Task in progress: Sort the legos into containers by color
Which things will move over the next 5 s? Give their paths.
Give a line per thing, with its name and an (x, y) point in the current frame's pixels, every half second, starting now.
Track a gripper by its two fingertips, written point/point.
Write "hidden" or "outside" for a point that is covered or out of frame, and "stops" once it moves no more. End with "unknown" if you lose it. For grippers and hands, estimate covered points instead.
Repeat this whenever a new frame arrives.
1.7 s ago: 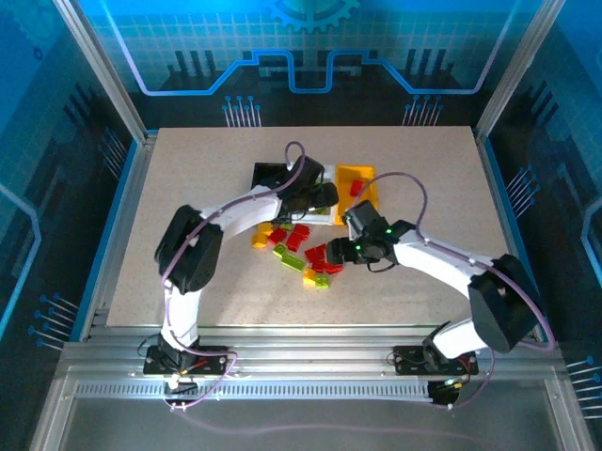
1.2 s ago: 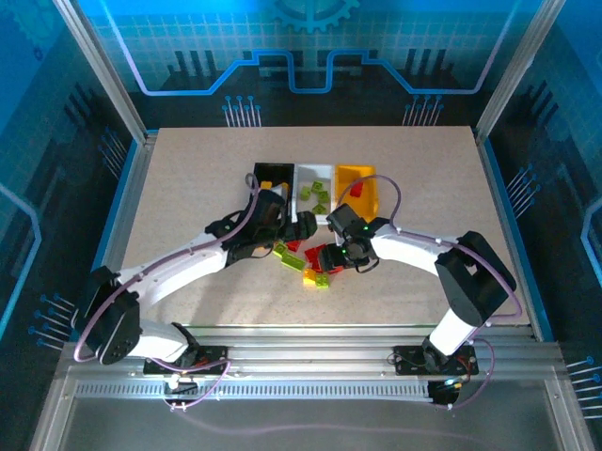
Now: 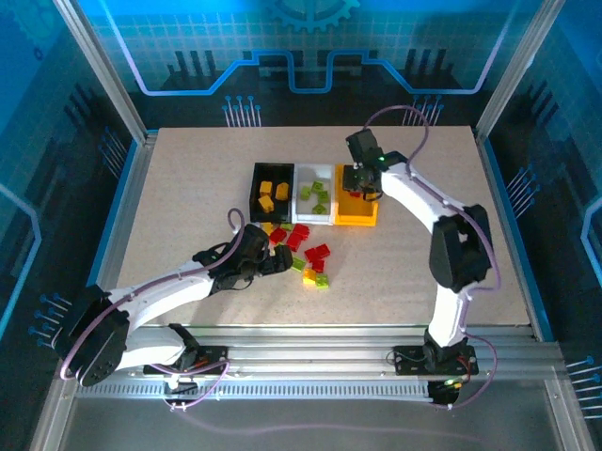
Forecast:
small green lego brick: (279, 250) hidden hidden hidden hidden hidden hidden hidden hidden (306, 181) (306, 181)
long green lego brick: (293, 262) (293, 263) (293, 263) (294, 274) (295, 288) (296, 302) stops
robot's left gripper: (256, 263)/(286, 257) (260, 265)/(288, 260) (271, 245)/(292, 246) (274, 240)/(290, 241) (258, 264)/(274, 265) (259, 256)/(281, 257) (265, 255)/(276, 256) (306, 193)/(317, 193) (302, 189)/(323, 189) (285, 253)/(311, 260) (284, 298)/(305, 310)
robot's right gripper: (350, 183)/(361, 184) (345, 182)/(365, 185) (347, 183)/(369, 187) (348, 185)/(370, 189) (349, 188)/(371, 192) (350, 189)/(372, 193) (352, 189)/(374, 194) (357, 199)/(379, 204) (359, 202)/(381, 208) stops

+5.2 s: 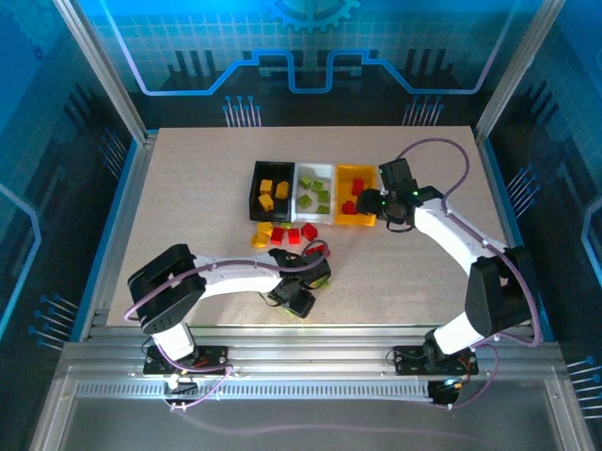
long green lego brick: (296, 302) hidden hidden hidden hidden (310, 206) (310, 206) (310, 206) hidden hidden (310, 206)
robot's left gripper: (284, 299)/(301, 309) (291, 291)/(299, 296) (306, 199)/(317, 199) (310, 190)/(329, 190) (280, 215)/(309, 214) (276, 236)/(300, 236) (285, 234)/(298, 234) (308, 220)/(317, 221) (349, 196)/(359, 197) (334, 189)/(364, 188) (269, 238)/(299, 234)
robot's right gripper: (363, 205)/(384, 211) (364, 204)/(386, 210) (365, 205)/(386, 211) (365, 205)/(387, 212) (360, 207)/(382, 212) (348, 216)/(370, 219) (352, 218)/(373, 221) (369, 216)/(391, 222) (381, 221)/(403, 228) (371, 228)/(393, 234) (313, 234)/(335, 231)

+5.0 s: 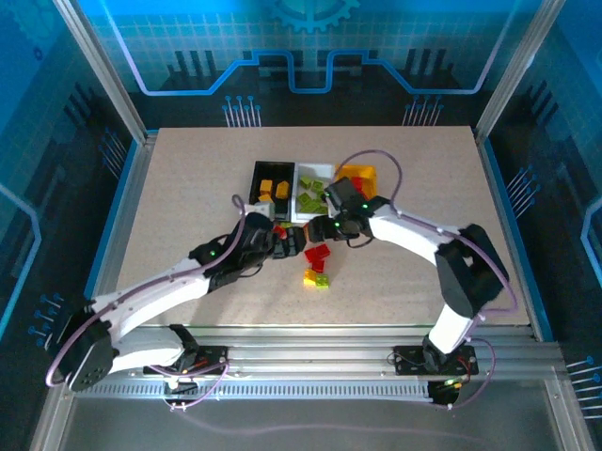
red lego brick: (309, 231) (309, 231) hidden hidden hidden hidden (362, 196) (362, 196) (362, 196) hidden hidden
robot's left gripper: (270, 237)/(300, 233) (229, 272)/(259, 263) (226, 275)/(256, 265) (230, 264)/(261, 256) (240, 261)/(271, 255) stops
robot's right gripper: (314, 234)/(336, 231) (303, 232)/(323, 229) (304, 235)/(315, 232) (324, 204)/(334, 203) (349, 192)/(365, 193) (327, 226)/(354, 222) (316, 290)/(340, 278) (322, 285)/(336, 278) (338, 269)/(348, 266) (312, 199)/(322, 197) (309, 190)/(321, 188)

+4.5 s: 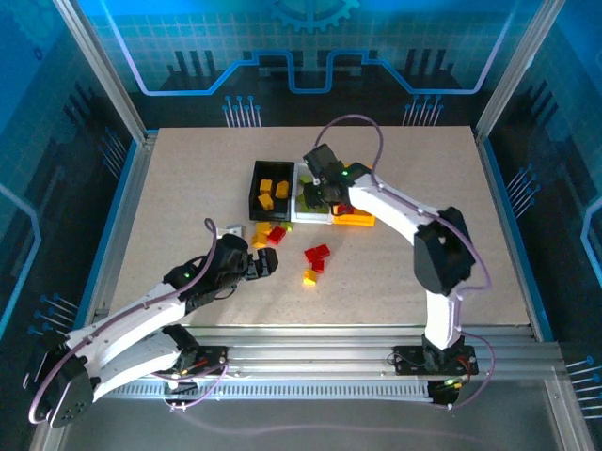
yellow lego brick: (309, 277) hidden hidden hidden hidden hidden hidden hidden hidden hidden (273, 192)
robot's left gripper: (240, 261)/(271, 255) (241, 261)/(272, 256) (261, 260)/(291, 260) (297, 273)/(321, 281) (297, 276)/(310, 280) (284, 246)/(293, 247) (260, 191)/(269, 189) (262, 188)/(280, 184) (264, 196)/(296, 190) (239, 237)/(269, 229) (236, 244)/(266, 235)
robot's right gripper: (312, 199)/(322, 197) (309, 190)/(321, 188) (312, 198)/(334, 195) (332, 210)/(357, 209) (339, 205)/(364, 205) (341, 208)/(365, 209) (344, 212)/(369, 213) (343, 223)/(367, 225) (316, 249)/(341, 245) (309, 270)/(332, 266) (326, 265)/(337, 263)

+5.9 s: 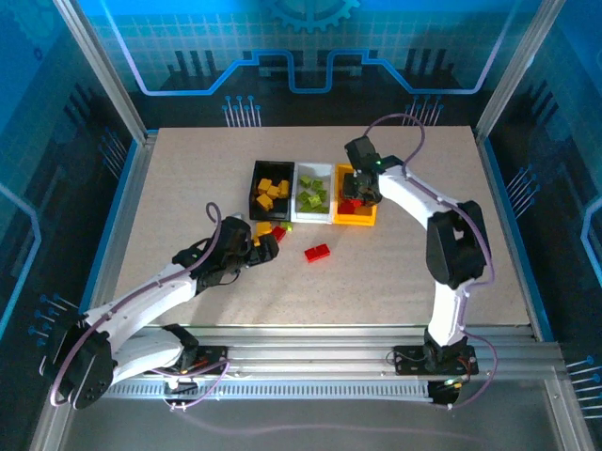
red lego brick: (311, 255) (311, 255) hidden hidden hidden hidden hidden (360, 194) (360, 194) (360, 194) hidden
red lego brick: (323, 251) (323, 251) (323, 251) (322, 249) (322, 249) (322, 249) (322, 249) (322, 249) (322, 249) hidden (356, 201)
robot's left gripper: (241, 254)/(272, 245) (266, 254)/(296, 254) (295, 251)/(321, 262) (303, 251)/(316, 258) (304, 251)/(315, 256) (345, 201)/(357, 203) (345, 188)/(368, 189) (300, 199)/(331, 198) (236, 251)/(267, 244) (228, 252)/(260, 243) (227, 252)/(259, 244)
robot's right gripper: (350, 192)/(363, 193) (350, 192)/(373, 195) (358, 208)/(381, 212) (362, 204)/(386, 208) (371, 206)/(394, 211) (389, 213)/(412, 221) (385, 219)/(409, 227) (337, 233)/(362, 234) (312, 245)/(333, 242) (320, 247)/(331, 246) (350, 191)/(361, 192)

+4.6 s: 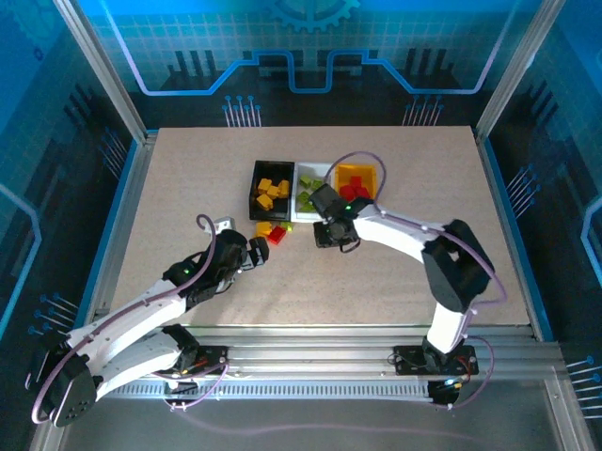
red lego brick: (277, 235) (277, 235) (277, 235) (277, 235) (277, 235) (277, 235) (277, 235) (277, 235) (277, 235) (282, 238) (289, 243)
yellow lego brick: hidden (260, 241) (260, 241) hidden hidden hidden hidden hidden (277, 204) stops
robot's left gripper: (227, 252)/(259, 243) (227, 253)/(258, 245) (229, 252)/(260, 245) (240, 241)/(263, 236) (245, 242)/(259, 239) (243, 243)/(256, 240) (260, 192)/(272, 188) (255, 199)/(281, 191) (245, 235)/(271, 230) (249, 230)/(269, 227) (247, 238)/(259, 236)
robot's right gripper: (323, 239)/(333, 238) (349, 189)/(361, 190) (342, 182)/(365, 184) (338, 192)/(362, 194) (339, 190)/(362, 191) (340, 191)/(363, 193) (343, 203)/(366, 205) stops

